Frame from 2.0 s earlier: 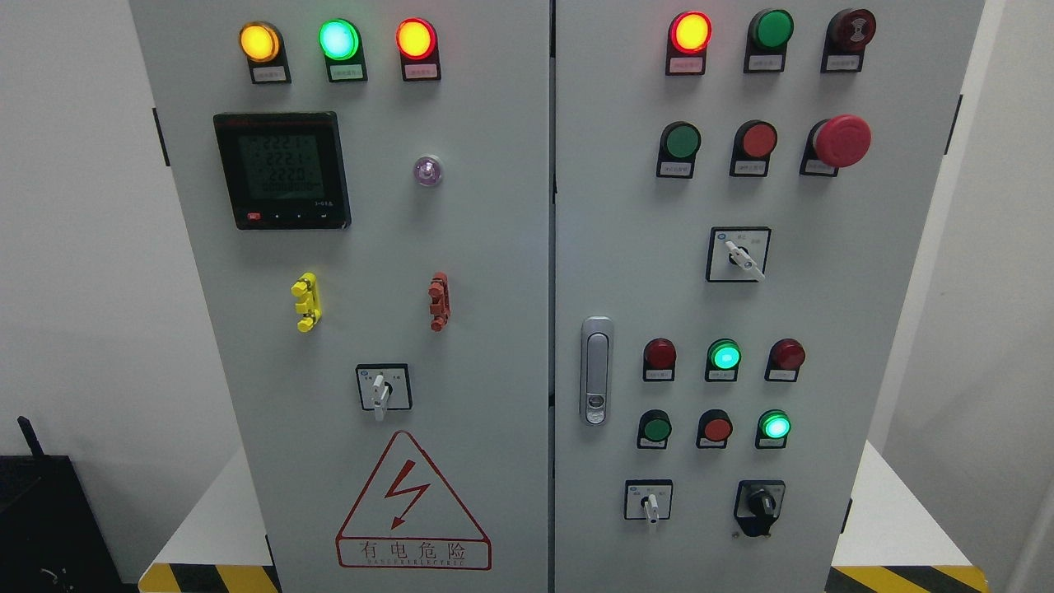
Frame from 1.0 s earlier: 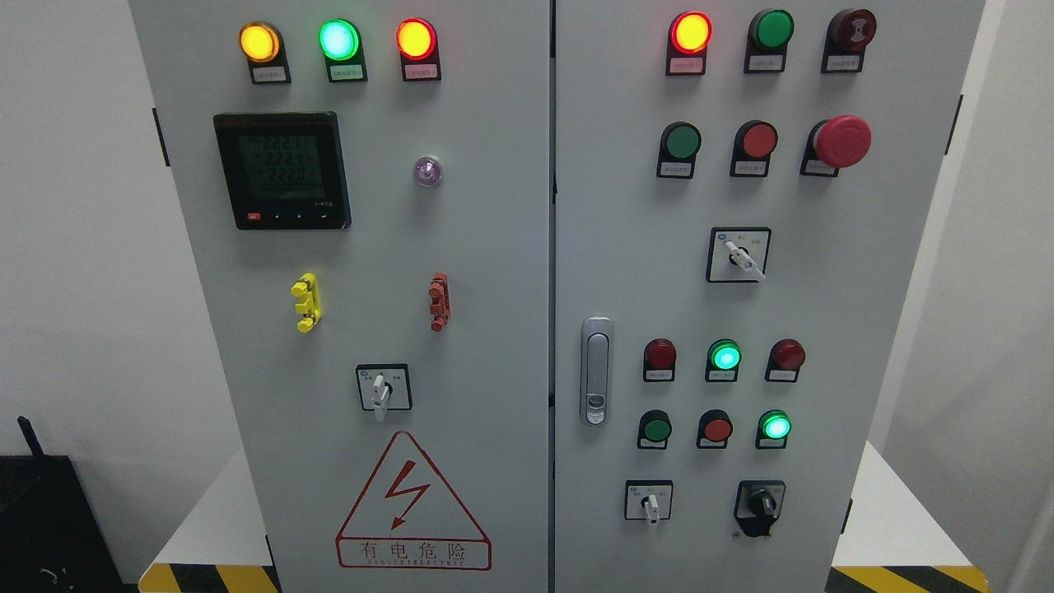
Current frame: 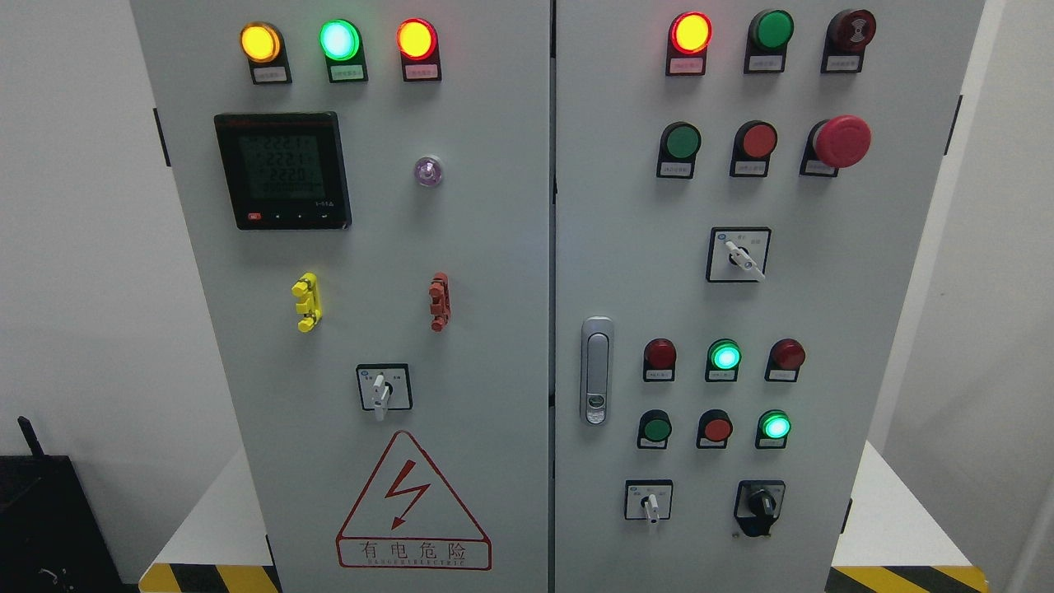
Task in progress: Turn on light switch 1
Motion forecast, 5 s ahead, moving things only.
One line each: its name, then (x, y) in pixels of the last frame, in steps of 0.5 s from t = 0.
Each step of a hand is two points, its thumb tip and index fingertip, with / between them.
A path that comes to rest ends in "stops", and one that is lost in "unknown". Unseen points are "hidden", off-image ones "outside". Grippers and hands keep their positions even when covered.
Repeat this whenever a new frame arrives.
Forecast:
grey robot hand: outside outside outside outside (326, 568)/(311, 544) (351, 508)/(331, 491) (361, 473)/(336, 463) (371, 451)/(341, 444) (379, 436)/(348, 429) (388, 422)/(355, 419) (393, 413)/(360, 411)

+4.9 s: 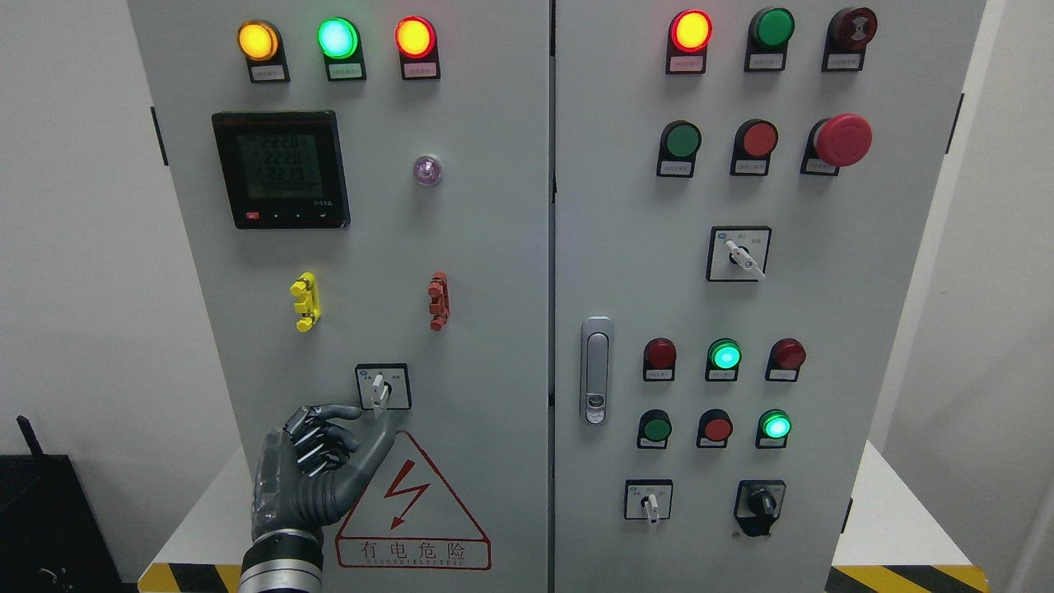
grey robot hand: (392, 413)/(359, 412) (400, 412)/(367, 410) (402, 406)/(369, 407) (397, 400)/(367, 405) (394, 399)/(366, 408) (392, 397)/(366, 407) stops

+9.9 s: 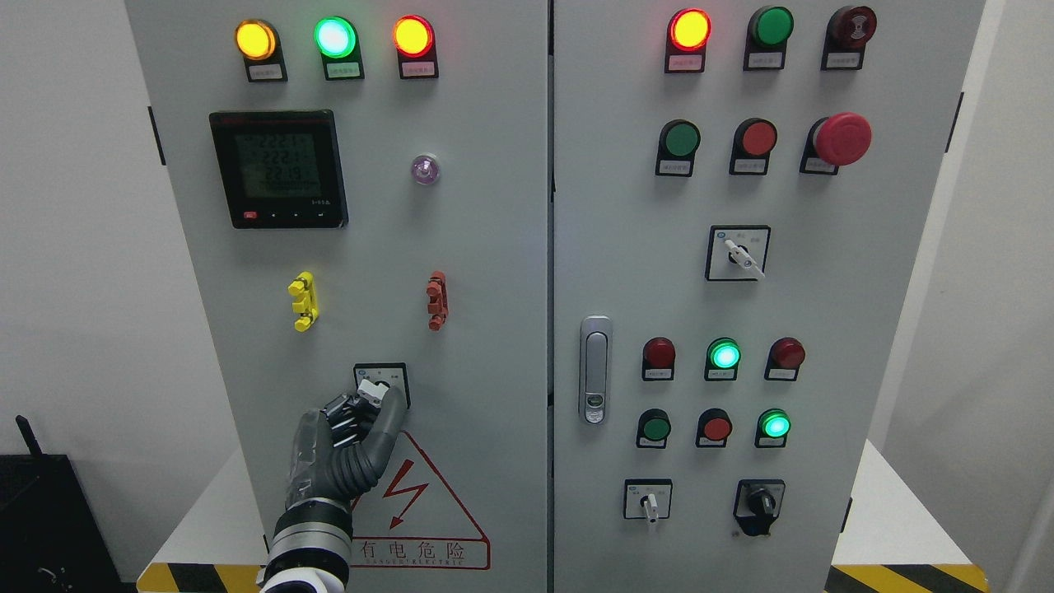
grey robot hand: (395, 390)/(362, 399) (392, 389)/(361, 397) (383, 385)/(360, 398) (382, 381)/(360, 399) (392, 378)/(362, 400) (395, 379)/(363, 404) (386, 392)/(360, 415) (365, 434)/(349, 447) (343, 586)/(350, 543) outside outside

